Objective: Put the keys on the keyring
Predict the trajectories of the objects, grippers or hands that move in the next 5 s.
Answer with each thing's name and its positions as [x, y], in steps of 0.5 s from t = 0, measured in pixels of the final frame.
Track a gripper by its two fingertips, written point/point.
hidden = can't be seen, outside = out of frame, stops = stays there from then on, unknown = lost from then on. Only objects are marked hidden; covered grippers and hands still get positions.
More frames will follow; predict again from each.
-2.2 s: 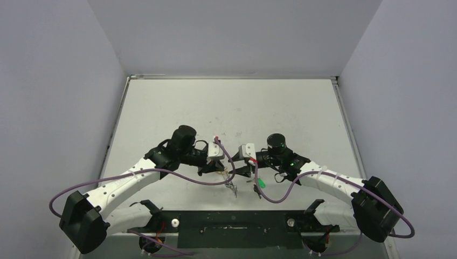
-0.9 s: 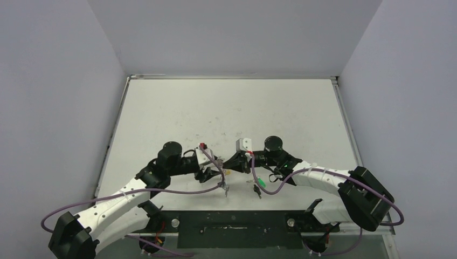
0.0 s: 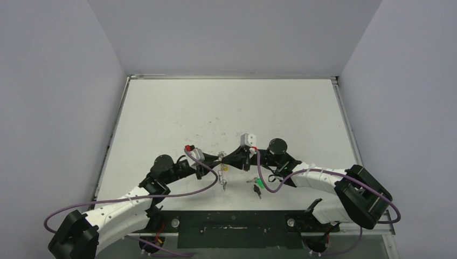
robot's right gripper: [221, 161]/[221, 160] [222, 162]/[222, 160] [224, 166]/[224, 164] [224, 165]/[224, 164] [224, 165]/[224, 163] [224, 165]/[224, 163] [224, 165]/[224, 164] [224, 165]/[224, 164] [224, 165]/[224, 164] [223, 170]/[224, 157] [231, 155]/[243, 134]

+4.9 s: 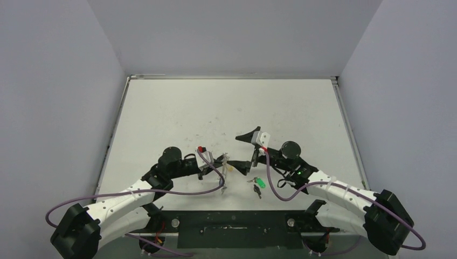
key with green tag: [258, 182] [258, 182] [258, 182] [258, 182] [258, 182] [258, 182] [258, 182] [257, 182] [257, 174] [249, 168] [235, 166]
robot's right gripper: [227, 161]/[236, 137] [253, 153]/[272, 148] [263, 171]/[276, 171] [257, 174]/[263, 175] [258, 176]/[264, 176] [255, 176]/[263, 175] [253, 178]/[264, 175] [256, 178]/[260, 177] [259, 172]/[260, 172] [251, 164]/[253, 164] [235, 164]/[236, 163]

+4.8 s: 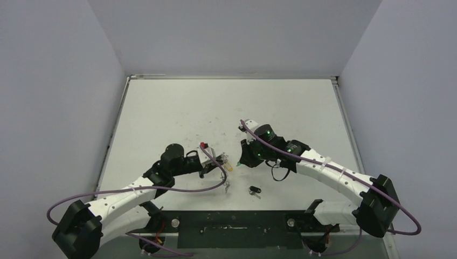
key with green tag: [239, 165] [229, 169] [228, 167] [228, 167] [228, 168] [227, 168] [226, 167] [227, 167] [227, 167] hidden hidden
robot's right gripper: [240, 161]/[241, 161] [228, 169]/[229, 168] [226, 167]/[227, 165] [227, 165]/[227, 164] [226, 165]/[227, 164] [225, 166]/[226, 165] [225, 164]/[225, 163] [226, 163]/[227, 162] [226, 164]/[227, 163] [228, 164]/[230, 162] [231, 163]/[244, 149]

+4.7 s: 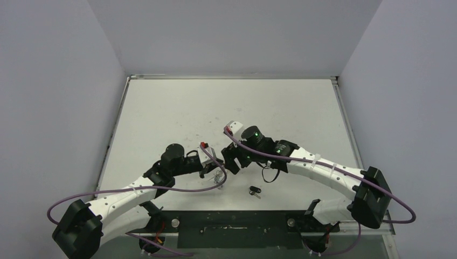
large metal keyring: [221, 172] [225, 170] [226, 170] [225, 170] [225, 170] [227, 170] [231, 172] [235, 174] stops
key with green tag: hidden [229, 157] [229, 160] [228, 162] [228, 162] [232, 164] [236, 168] [239, 171] stops
robot's left gripper: [223, 161]/[224, 163] [223, 161]/[224, 163] [224, 162]/[224, 163] [224, 162]/[225, 163] [224, 162]/[224, 163] [222, 158]/[225, 165] [223, 158]/[225, 165] [229, 160]/[230, 165] [233, 163]/[233, 167] [235, 164]/[236, 166] [236, 165]/[236, 167]
robot's right gripper: [225, 167]/[237, 154] [236, 161]/[247, 146] [229, 169]/[231, 154] [226, 166]/[227, 158] [225, 163]/[225, 162] [229, 163]/[229, 162] [237, 164]/[237, 163] [237, 166]/[237, 165] stops

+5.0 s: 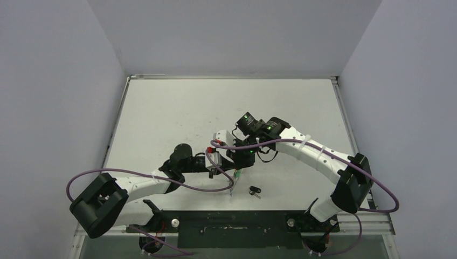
robot's left gripper: [236, 165]/[236, 167] [236, 166]/[237, 168] [232, 162]/[233, 163] [234, 157]/[234, 159] [231, 157]/[231, 159] [230, 161]/[231, 162] [230, 161]/[230, 162] [226, 157]/[228, 163] [223, 156]/[226, 167] [226, 161]/[228, 170] [231, 164]/[232, 168]
robot's right gripper: [236, 169]/[236, 167] [236, 169]/[236, 168] [239, 164]/[241, 154] [237, 158]/[238, 151] [239, 160]/[240, 152] [231, 166]/[230, 158] [230, 163]/[230, 162] [233, 163]/[233, 161] [234, 162]/[234, 160] [233, 167]/[233, 166] [232, 168]/[232, 167]

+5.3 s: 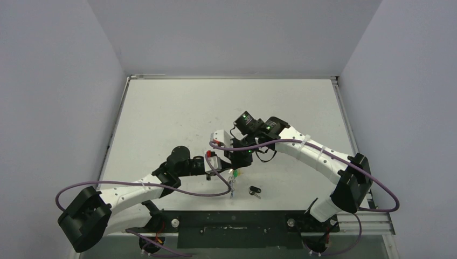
large metal keyring: [232, 179] [231, 177] [231, 170] [230, 169] [231, 171] [231, 171] [231, 172] [230, 174] [228, 177] stops
key with yellow tag: [239, 173] [237, 171] [230, 164] [230, 163] [230, 163] [230, 164] [230, 163] [229, 162] hidden hidden hidden
robot's left gripper: [233, 165]/[233, 167] [231, 164]/[231, 166] [229, 161]/[230, 163] [229, 162]/[230, 163] [230, 162]/[230, 164] [230, 163]/[230, 164] [229, 163]/[230, 165] [220, 153]/[224, 164] [215, 162]/[218, 172] [222, 167]/[223, 173] [223, 165]/[225, 170]
robot's right gripper: [233, 168]/[233, 167] [230, 165]/[232, 155] [236, 164]/[237, 154] [234, 163]/[234, 155] [232, 162]/[231, 156] [230, 165]/[230, 160] [230, 165]/[230, 163] [230, 167]/[230, 166] [229, 167]/[229, 166] [227, 171]/[227, 169] [227, 171]/[227, 169]

